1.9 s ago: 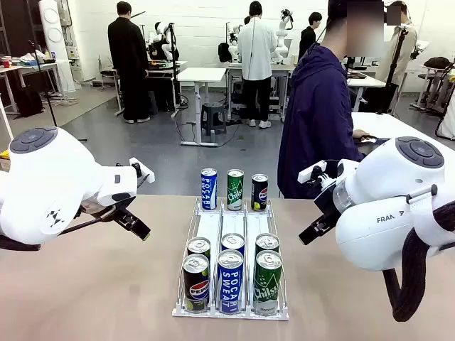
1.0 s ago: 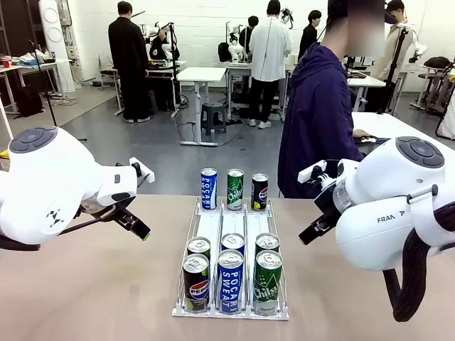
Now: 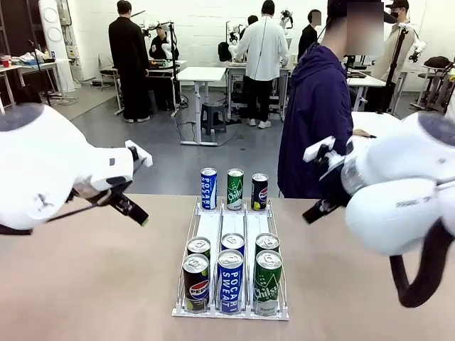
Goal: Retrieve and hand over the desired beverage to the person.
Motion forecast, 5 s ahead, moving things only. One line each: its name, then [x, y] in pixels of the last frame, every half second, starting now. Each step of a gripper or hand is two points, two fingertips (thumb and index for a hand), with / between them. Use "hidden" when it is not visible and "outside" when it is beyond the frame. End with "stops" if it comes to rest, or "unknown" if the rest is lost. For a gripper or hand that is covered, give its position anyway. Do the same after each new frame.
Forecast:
black serving tray: [389, 154] [389, 154] [382, 143] [370, 140] [359, 140] [338, 140] [285, 139] [245, 137] [242, 141] [242, 142] [232, 143]
hand on the left: outside [412, 167]/[408, 171] [404, 155]/[399, 159] [377, 146]/[380, 152] [339, 143]/[341, 150] [301, 137]/[299, 143] [243, 134]/[240, 140] [205, 131]/[198, 135] [197, 134]/[188, 135] [194, 135]/[184, 137] [181, 138]/[172, 140]
hand on the right: [370, 136]/[365, 138] [369, 135]/[363, 138] [361, 126]/[356, 129] [365, 121]/[359, 125] [376, 125]/[371, 130] [371, 131]/[368, 135] [328, 138]/[333, 138] [292, 138]/[299, 141] [292, 144]/[299, 148] [294, 145]/[301, 150] [285, 143]/[292, 147]
robot's left gripper: [144, 220]/[121, 203] [119, 136]/[90, 117] [119, 137]/[91, 119] [31, 119]/[31, 120] outside stops
robot's right gripper: [335, 200]/[309, 216] [425, 113]/[388, 131] [429, 117]/[395, 132] outside outside stops

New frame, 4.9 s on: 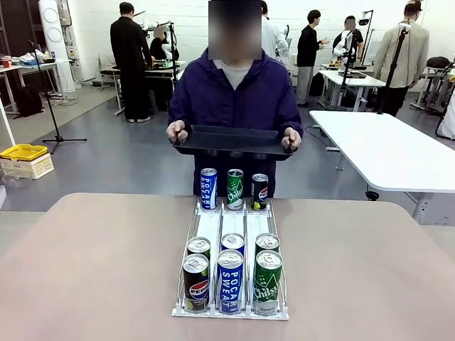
black Pepsi can: [259, 192] [259, 192] [259, 192] [259, 192] [259, 192] [259, 192] [261, 172] [264, 127] [265, 123] [263, 149] [259, 180]
hand on the left: [183, 137]/[174, 139] [175, 141]/[166, 143] [176, 139]/[167, 141] [184, 133]/[177, 138] [188, 133]/[180, 138] stops
hand on the right: [286, 142]/[293, 146] [280, 146]/[288, 148] [280, 143]/[288, 146] [284, 139]/[291, 144] [270, 154]/[280, 163] [256, 175]/[263, 183] [258, 157]/[262, 165] [262, 108]/[264, 114] [261, 104]/[264, 110] [259, 129]/[264, 136] [257, 158]/[264, 166]

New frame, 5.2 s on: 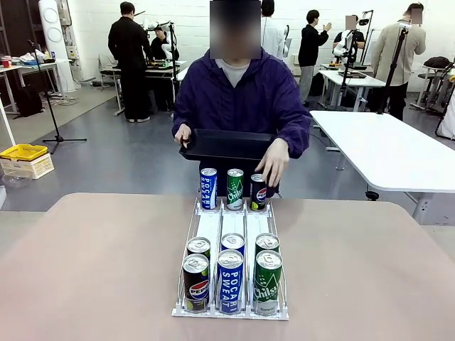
black serving tray: [230, 146] [231, 149] [230, 153] [232, 149] [236, 146] [240, 144] stops
hand on the left: [186, 139]/[179, 142] [181, 143]/[176, 148] [180, 146]/[175, 151] [183, 142]/[177, 148] [187, 139]/[182, 144] [191, 136]/[186, 141] [192, 136]/[186, 141] [193, 135]/[187, 141] [193, 134]/[188, 141] outside outside
hand on the right: [256, 170]/[264, 178] [287, 157]/[280, 167] [286, 161]/[279, 169] [290, 156]/[282, 166] [294, 153]/[286, 156] [297, 150]/[289, 148] stops
robot's left gripper: outside outside [22, 146]/[12, 146] [136, 233]/[97, 221] [178, 239]/[134, 238] [174, 243]/[131, 240] [177, 245]/[133, 242] [198, 260]/[155, 256] [211, 261]/[169, 260] [212, 265]/[170, 263] [213, 266]/[173, 263]

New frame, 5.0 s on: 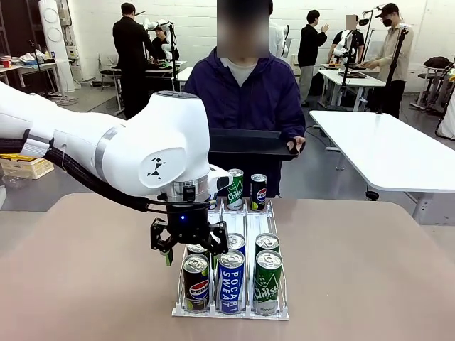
black serving tray: [242, 144] [242, 144] [242, 144] [242, 144] [241, 144] [239, 145] [236, 147] [232, 153] [227, 171] stops
black Pepsi can: [196, 283] [196, 283] [193, 283] [192, 280] [189, 256] [189, 218] [198, 181] [206, 152] stops
black Pepsi can: [199, 264] [199, 264] [199, 264] [199, 264] [198, 271] [196, 283] stops
hand on the left: outside outside outside outside outside outside outside [164, 147]/[172, 151] [150, 164]/[160, 171] [148, 168]/[159, 175] [150, 168]/[160, 175]
hand on the right: [299, 147]/[291, 146] [299, 147]/[291, 146] [299, 147]/[291, 146] [299, 147]/[291, 146] [297, 147]/[290, 145] [297, 147]/[290, 146] [301, 150]/[293, 149] [304, 155]/[296, 156] [304, 168]/[295, 174] stops
robot's left gripper: [213, 266]/[173, 263] [199, 268]/[190, 268] [194, 269]/[193, 269] [200, 269]/[184, 268] [204, 246]/[177, 243] [209, 191]/[178, 188] [224, 140]/[194, 140] [220, 132]/[192, 131] stops

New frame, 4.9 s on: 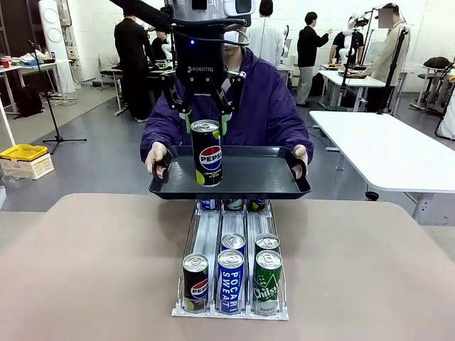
black serving tray: [230, 173] [231, 172] [232, 172] [234, 171] [235, 170] [236, 168] [235, 159] [234, 150] [232, 141] [233, 136] [237, 144]
black Pepsi can: [207, 153] [202, 140] [196, 128] [195, 136] [194, 143] [193, 151] [195, 143] [197, 135] [198, 126] [201, 123] [206, 132]
hand on the left: [149, 168]/[160, 175] [152, 167]/[162, 174] [155, 166]/[165, 172] [156, 164]/[166, 170] [156, 162]/[167, 169] [157, 161]/[168, 167] [161, 153]/[170, 158] [164, 145]/[173, 149] [168, 138]/[176, 140] [175, 133]/[181, 135] [180, 141]/[186, 144]
hand on the right: [306, 168]/[298, 175] [309, 169]/[300, 176] [311, 170]/[303, 176] [312, 169]/[304, 175] [313, 167]/[305, 173] [314, 166]/[306, 172] [310, 157]/[302, 162] [305, 149]/[298, 153] [301, 141]/[294, 143] [292, 139]/[286, 140] [293, 147]/[287, 147]
robot's left gripper: [222, 133]/[193, 132] [216, 124]/[191, 123] [208, 114]/[186, 112] [206, 129]/[185, 127] [204, 137]/[184, 135] [210, 136]/[180, 133] [212, 134]/[179, 131] [211, 129]/[178, 126] [184, 111]/[150, 105] [137, 156]/[105, 148] [128, 161]/[96, 153]

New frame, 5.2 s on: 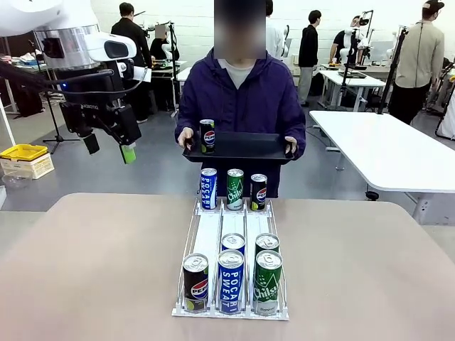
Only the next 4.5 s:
blue Pocari Sweat can: [208, 189] [208, 189] [208, 189] [208, 189] [208, 189] [207, 165] [206, 139] [205, 124] [208, 157] [209, 190]
hand on the left: [182, 144]/[188, 147] [185, 142]/[186, 148] [190, 137]/[182, 148] [216, 163]/[199, 172] [219, 175]/[203, 180] [217, 150]/[200, 156] [216, 122]/[198, 128] [215, 106]/[197, 111] [218, 140]/[202, 146] [219, 173]/[204, 180]
robot's left gripper: [129, 161]/[96, 154] [129, 161]/[96, 154] [88, 152]/[69, 143] outside [12, 114]/[13, 114] [17, 113]/[16, 113] stops

